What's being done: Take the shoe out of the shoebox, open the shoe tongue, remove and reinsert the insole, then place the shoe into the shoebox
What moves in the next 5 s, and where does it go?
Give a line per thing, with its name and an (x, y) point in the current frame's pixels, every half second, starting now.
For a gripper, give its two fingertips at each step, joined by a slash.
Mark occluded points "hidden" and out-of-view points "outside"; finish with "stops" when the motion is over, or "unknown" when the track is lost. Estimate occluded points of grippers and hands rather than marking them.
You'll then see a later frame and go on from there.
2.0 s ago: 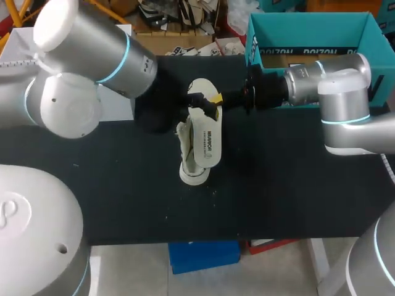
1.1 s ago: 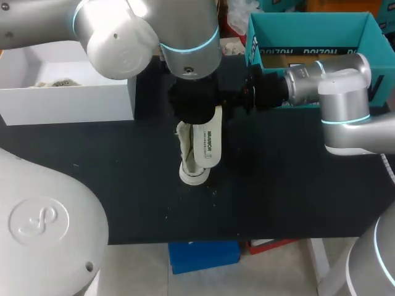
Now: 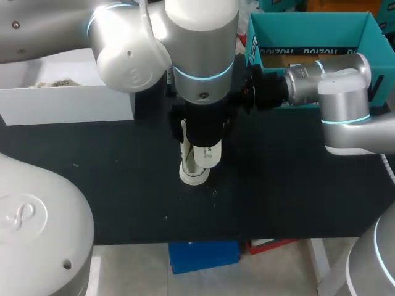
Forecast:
robot's left gripper: (222, 139)/(186, 141) (226, 118)/(192, 121) (226, 90)/(193, 94) (222, 71)/(191, 75) (222, 79)/(190, 83) (219, 104)/(185, 107) (217, 128)/(182, 129) (211, 130)/(175, 132) (199, 126)/(168, 129) (198, 125)/(167, 132) (180, 114)/(159, 130)

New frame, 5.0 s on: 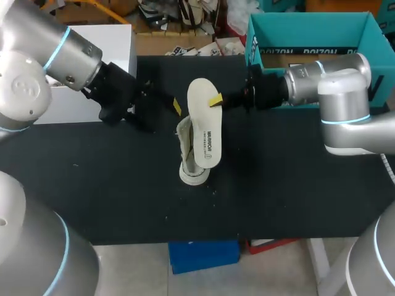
white printed insole: (206, 123) (206, 123) (206, 123) (206, 123) (206, 123) (206, 123) (206, 122) (199, 132) (177, 155) (156, 176) (150, 186)
robot's left gripper: (180, 114)/(159, 130) (169, 116)/(159, 136) (170, 123)/(165, 140) (181, 122)/(179, 139) (198, 118)/(196, 127) (205, 113)/(205, 120) (211, 116)/(211, 117) (206, 123)/(206, 124) (187, 146)/(186, 147) (161, 169)/(160, 170) (155, 184)/(154, 185)
robot's right gripper: (208, 104)/(208, 105) (208, 104)/(208, 105) (208, 104)/(208, 105) (208, 104)/(208, 105) (208, 104)/(208, 105) (208, 104)/(208, 105) (208, 104)/(208, 105) (212, 99)/(217, 112) (215, 93)/(233, 113) (230, 108)/(253, 131) (238, 123)/(264, 145)

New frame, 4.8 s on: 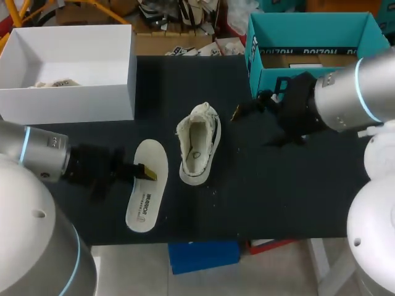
white printed insole: (147, 185) (154, 187) (163, 185) (175, 176) (182, 168) (189, 159) (196, 152) stops
robot's left gripper: (155, 177)/(154, 179) (160, 189)/(159, 190) (171, 179)/(169, 180) (184, 174)/(183, 175) (191, 167)/(190, 169) (199, 160)/(198, 161) (202, 152)/(201, 153) (204, 149)/(203, 151) (208, 147)/(198, 157) (202, 153)/(192, 161) (198, 158)/(195, 160)
robot's right gripper: (235, 118)/(260, 140) (242, 124)/(267, 146) stops

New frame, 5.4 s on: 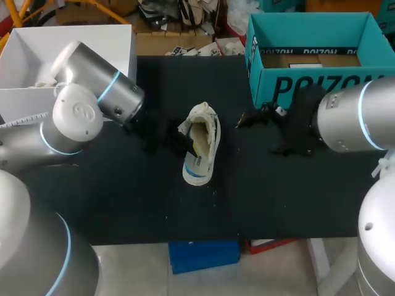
robot's left gripper: (199, 156)/(197, 157) (202, 152)/(201, 153) (201, 148)/(199, 149) (211, 144)/(200, 153) (204, 152)/(196, 159) (201, 154)/(199, 155) (203, 153)/(201, 154) (210, 145)/(194, 155) (196, 154)/(188, 157) (195, 161)/(195, 161) (199, 164)/(199, 164)

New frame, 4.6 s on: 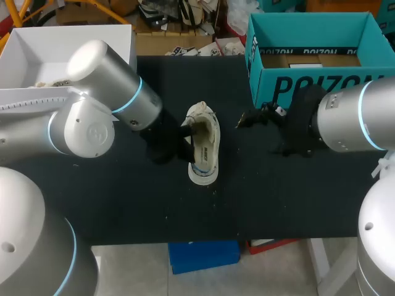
robot's left gripper: (196, 161)/(196, 161) (199, 164)/(199, 164) (204, 168)/(204, 168) (204, 155)/(204, 155) (189, 127)/(189, 127) (192, 109)/(192, 109) (209, 119)/(209, 119) (199, 136)/(199, 136) (200, 123)/(200, 123) (201, 140)/(201, 140) (198, 130)/(198, 130)

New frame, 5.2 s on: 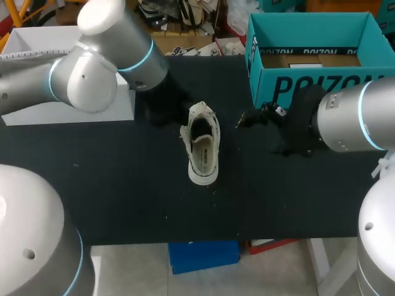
white canvas shoe: (201, 142) (201, 142) (201, 142) (201, 142) (202, 142) (204, 126) (200, 117) (196, 109) (198, 95) (191, 75) (177, 59)
white printed insole: (202, 143) (202, 143) (202, 143) (202, 143) (202, 143) (205, 127) (201, 119) (198, 111) (199, 97) (191, 77) (178, 62)
robot's left gripper: (188, 124)/(188, 124) (183, 125)/(171, 127) (188, 138)/(176, 139) (192, 146)/(181, 147) (191, 149)/(190, 149) (195, 132)/(194, 132) (187, 112)/(186, 112) (185, 111)/(184, 111) (185, 111)/(184, 111) (186, 80)/(185, 81) (152, 53)/(151, 54)

